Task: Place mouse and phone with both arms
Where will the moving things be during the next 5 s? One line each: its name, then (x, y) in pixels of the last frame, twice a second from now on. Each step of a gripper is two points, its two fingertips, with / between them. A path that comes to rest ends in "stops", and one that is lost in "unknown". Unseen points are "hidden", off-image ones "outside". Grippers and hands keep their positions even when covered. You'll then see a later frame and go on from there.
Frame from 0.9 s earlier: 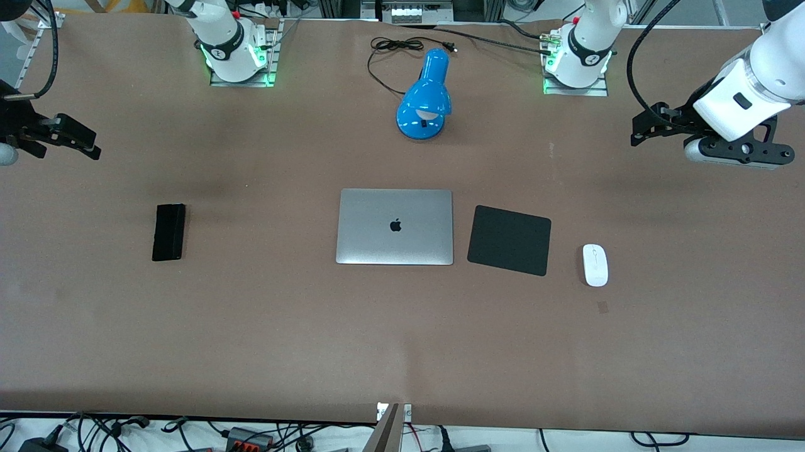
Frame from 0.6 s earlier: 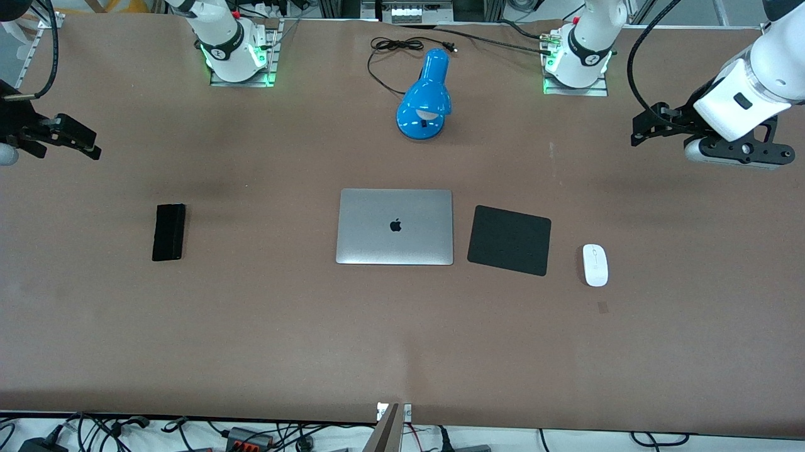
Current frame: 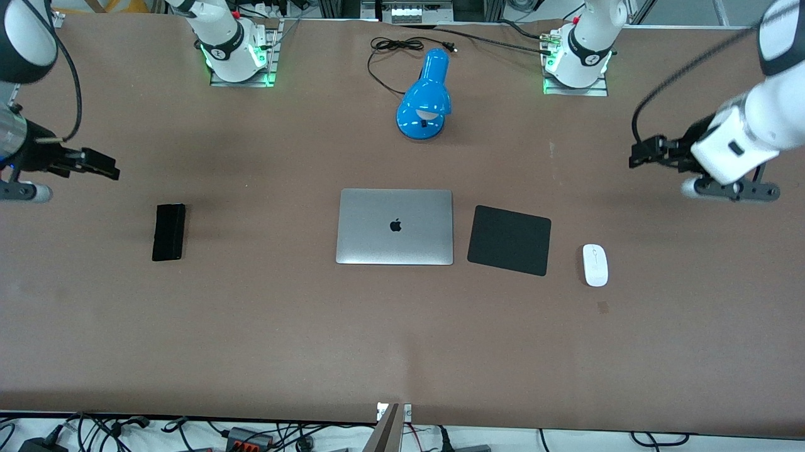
black phone: (169, 232) (169, 232) (169, 232) (169, 232) (169, 232) (168, 232) (170, 232) (183, 231) (245, 232) (288, 230) (302, 228)
white computer mouse: (595, 265) (595, 265) (595, 265) (595, 265) (595, 265) (595, 265) (593, 264) (582, 259) (541, 244) (520, 238) (517, 238)
robot's left gripper: (631, 163)/(675, 168) (608, 231)/(644, 233) (595, 262)/(629, 264) (584, 264)/(617, 267) (580, 265)/(611, 268) (579, 265)/(610, 268) (580, 265)/(606, 267) (575, 262)/(595, 265) (526, 243)/(547, 247) (503, 235)/(524, 238) (503, 239)/(531, 242)
robot's right gripper: (71, 174)/(115, 176) (115, 220)/(153, 222) (130, 223)/(165, 225) (146, 232)/(178, 232) (154, 232)/(186, 231) (152, 231)/(183, 230) (155, 230)/(180, 229) (162, 228)/(188, 225) (234, 231)/(260, 229) (279, 227)/(305, 227) (290, 227)/(315, 226)

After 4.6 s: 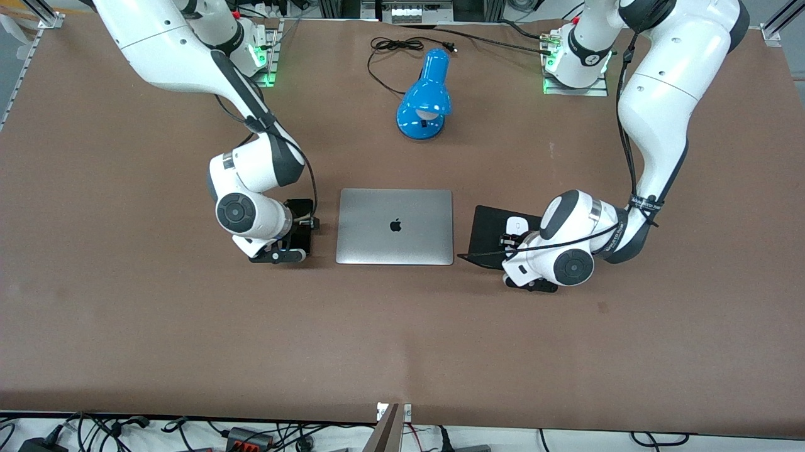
robot's left gripper: (504, 236)/(524, 239) (507, 238)/(540, 242) (572, 233)/(610, 233) (596, 209)/(636, 209) (636, 178)/(682, 173) (644, 171)/(690, 170) (648, 156)/(695, 157) (651, 155)/(698, 156) (651, 159)/(699, 160) (656, 159)/(704, 160) (658, 159)/(705, 160)
robot's right gripper: (284, 226)/(310, 226) (291, 227)/(316, 226) (298, 226)/(324, 224) (293, 230)/(325, 228) (247, 237)/(286, 237) (141, 231)/(186, 238) (41, 214)/(93, 218) (25, 204)/(78, 207) (52, 179)/(101, 181) (49, 168)/(99, 169) (49, 157)/(100, 157)

